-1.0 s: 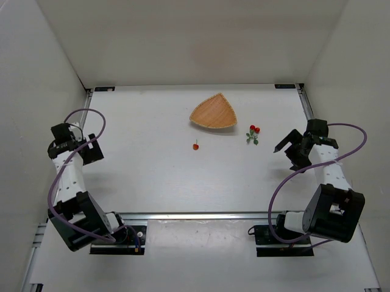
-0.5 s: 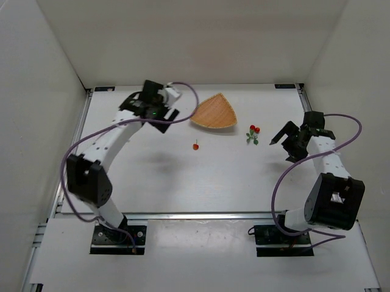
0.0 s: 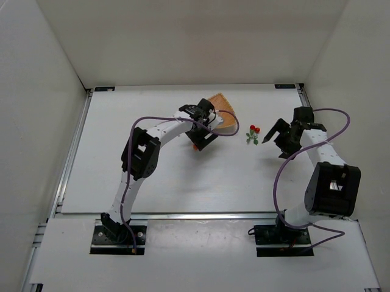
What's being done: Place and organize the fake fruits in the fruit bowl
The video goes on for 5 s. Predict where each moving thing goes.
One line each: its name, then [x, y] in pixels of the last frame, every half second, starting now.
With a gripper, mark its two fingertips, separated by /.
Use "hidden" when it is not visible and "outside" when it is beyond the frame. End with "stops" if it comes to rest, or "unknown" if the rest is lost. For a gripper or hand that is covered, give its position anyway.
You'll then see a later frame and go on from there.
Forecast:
single red cherry with stem: [196, 146] [196, 146] [196, 146] [194, 141] hidden hidden hidden [217, 114] stops
red berry sprig with green leaves: [253, 134] [253, 134] [253, 134] [253, 134] [253, 134] [254, 134] [255, 135] [250, 125] [234, 97] [220, 99] [213, 108]
robot's left gripper: [190, 137]/[201, 149] [191, 143]/[200, 152] [193, 145]/[198, 149] [193, 141]/[196, 145] [210, 103]/[214, 108] [206, 115]/[215, 124] [204, 106]/[217, 118] [174, 96]/[190, 107] [134, 113]/[152, 120] [121, 117]/[140, 122] [121, 119]/[140, 123]
robot's right gripper: [264, 142]/[279, 155] [264, 138]/[279, 151] [265, 137]/[280, 150] [265, 133]/[280, 146] [258, 128]/[273, 140] [252, 128]/[267, 137] [251, 132]/[260, 137] [257, 135]/[262, 137] [239, 95]/[243, 97] [217, 102]/[222, 107] [215, 100]/[228, 110]

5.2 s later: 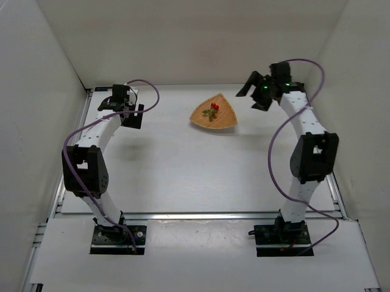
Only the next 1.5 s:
robot's left gripper: [116, 123]/[135, 126] [90, 148]/[110, 146] [90, 144]/[110, 142] unknown
robot's right gripper: [237, 95]/[252, 106] [273, 123]/[287, 137] [273, 122]/[287, 136] unknown

